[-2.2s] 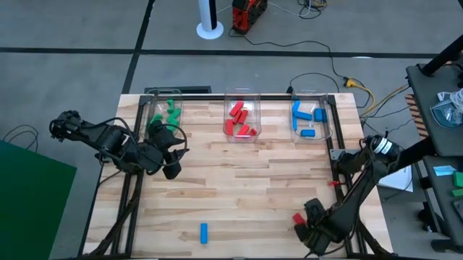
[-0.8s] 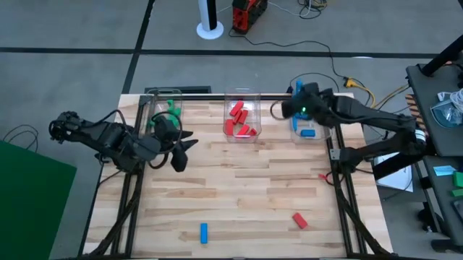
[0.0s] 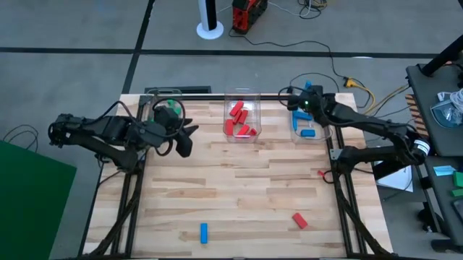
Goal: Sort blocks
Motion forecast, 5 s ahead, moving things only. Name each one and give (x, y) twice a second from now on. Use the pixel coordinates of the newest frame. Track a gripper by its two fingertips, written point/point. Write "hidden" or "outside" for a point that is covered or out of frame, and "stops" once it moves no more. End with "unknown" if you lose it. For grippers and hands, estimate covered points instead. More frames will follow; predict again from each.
long blue block: (307, 89) (310, 98) hidden hidden hidden (307, 108) stops
left gripper: (192, 119)/(199, 126) (192, 116)/(199, 123) (192, 116)/(199, 123) (193, 118)/(200, 125) (195, 124)/(201, 131) (196, 139)/(201, 146) (195, 168)/(200, 173) (203, 205)/(199, 211) (209, 224)/(199, 229) (211, 231)/(198, 234) (211, 233)/(198, 235)
right gripper: (303, 92)/(310, 93) (306, 100)/(313, 100) (304, 103)/(314, 102) (301, 103)/(312, 102) (283, 112)/(294, 108) (265, 137)/(274, 129) (276, 162)/(284, 152) (287, 182)/(294, 171) (289, 186)/(296, 175) stops

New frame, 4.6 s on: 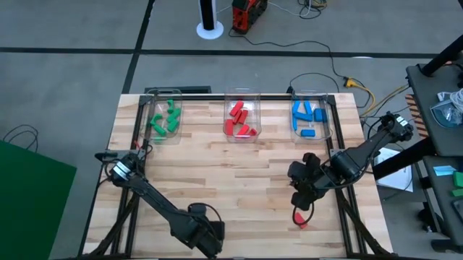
long blue block: hidden hidden hidden hidden hidden hidden (202, 206) (202, 192) (205, 187) (210, 182) (213, 182)
left gripper: (211, 232)/(198, 235) (211, 233)/(198, 235) (210, 234)/(199, 235) (207, 234)/(201, 235) (209, 233)/(203, 233) (209, 230)/(203, 227) (205, 210)/(198, 203) (204, 197)/(199, 189) (207, 192)/(203, 183) (211, 187)/(207, 179) (215, 188)/(211, 180)
right gripper: (290, 185)/(297, 175) (291, 184)/(297, 174) (292, 183)/(298, 173) (292, 183)/(298, 173) (292, 183)/(298, 173) (289, 184)/(294, 176) (266, 193)/(265, 188) (243, 186)/(241, 177) (230, 182)/(228, 171) (223, 183)/(220, 173) (224, 184)/(221, 173)

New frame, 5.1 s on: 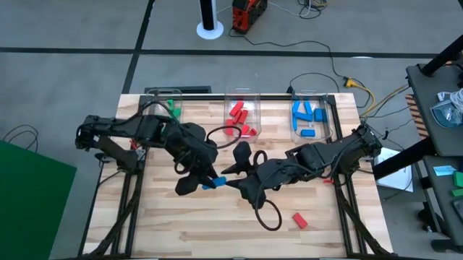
long blue block: (214, 183) (216, 182) (217, 182) (225, 173) (250, 149) (291, 113) (296, 109) (300, 107) stops
left gripper: (216, 188)/(212, 180) (217, 187)/(214, 178) (218, 187)/(215, 178) (216, 182)/(216, 171) (212, 175)/(214, 164) (206, 168)/(209, 158) (203, 165)/(207, 155) (203, 162)/(207, 153) (222, 154)/(222, 143) (245, 168)/(244, 156) (252, 175)/(251, 163)
right gripper: (224, 183)/(221, 173) (225, 185)/(221, 175) (222, 184)/(219, 176) (231, 176)/(228, 168) (254, 152)/(251, 145) (292, 114)/(288, 109) (299, 109)/(293, 106) (305, 106)/(295, 104) (306, 106)/(296, 105) (299, 146)/(296, 138) (298, 195)/(302, 186)

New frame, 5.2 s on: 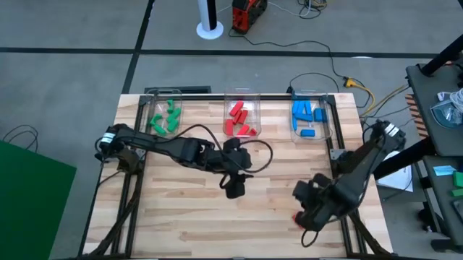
red rectangular block: (300, 220) (300, 220) (296, 219) (292, 216) hidden hidden hidden (287, 199) stops
left gripper: (254, 176)/(252, 164) (248, 177)/(245, 164) (244, 183)/(241, 171) (242, 186)/(240, 174) (242, 186)/(240, 174) (241, 185)/(240, 174) (250, 188)/(249, 176) (271, 197)/(272, 183) (282, 202)/(283, 190) (286, 203)/(288, 191) (285, 201)/(287, 190)
right gripper: (299, 214)/(305, 206) (296, 222)/(304, 216) (294, 222)/(301, 215) (289, 217)/(294, 210) (284, 209)/(288, 202) (286, 206)/(290, 198) (288, 202)/(292, 194) (290, 196)/(294, 190) (291, 180)/(291, 176) (291, 171)/(290, 168) (290, 166)/(289, 163)

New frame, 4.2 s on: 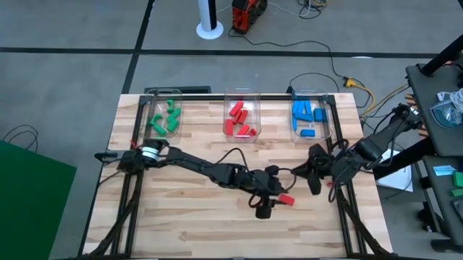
right gripper: (292, 173)/(290, 170) (291, 169)/(290, 166) (289, 165)/(289, 162) (289, 161)/(289, 158) stops

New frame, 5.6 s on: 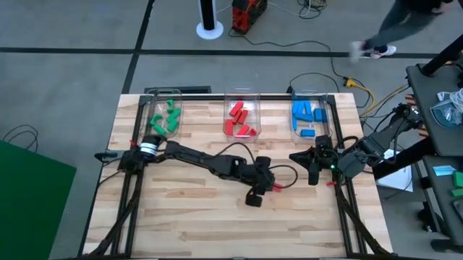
red rectangular block: (273, 186) (252, 180) (234, 167) (235, 161) (237, 158) (239, 157) (241, 155) (243, 148) (246, 141) (244, 133) (240, 125)
left gripper: (271, 190)/(273, 183) (249, 184)/(252, 177) (232, 172)/(233, 163) (232, 167)/(231, 157) (234, 164)/(233, 154) (237, 163)/(236, 152) (239, 163)/(237, 150) (234, 159)/(230, 147) (230, 156)/(224, 143) (228, 155)/(221, 142) (226, 155)/(219, 142)
right gripper: (289, 157)/(289, 155) (288, 162)/(288, 160) (284, 164)/(284, 162) (266, 164)/(266, 161) (250, 161)/(250, 159) (243, 161)/(243, 158) (244, 158)/(244, 156) (246, 151)/(246, 149) (248, 144)/(248, 142) (246, 135)/(246, 132) (243, 127)/(243, 123)

